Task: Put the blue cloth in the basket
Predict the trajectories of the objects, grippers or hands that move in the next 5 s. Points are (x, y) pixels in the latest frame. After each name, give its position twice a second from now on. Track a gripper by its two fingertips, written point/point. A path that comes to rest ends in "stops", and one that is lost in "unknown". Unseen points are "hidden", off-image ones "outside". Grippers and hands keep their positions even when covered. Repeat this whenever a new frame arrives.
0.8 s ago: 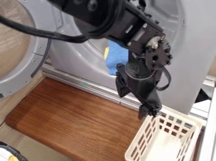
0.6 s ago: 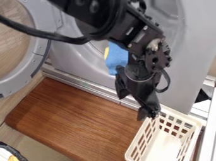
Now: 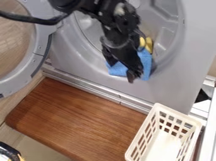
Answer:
blue cloth: (129, 62) (129, 62) (128, 65) (126, 68) (125, 66) (130, 68) (149, 110) (156, 136) (158, 143) (159, 145) (159, 145)
black robot gripper: (111, 66)/(131, 83) (120, 53)/(138, 65) (126, 59)/(135, 65) (129, 64)/(133, 66) (126, 61)/(129, 63) (130, 61)/(133, 63) (149, 101)/(152, 104) (157, 129)/(160, 132) (162, 141)/(166, 144) (159, 140)/(171, 152) (154, 119)/(174, 138)

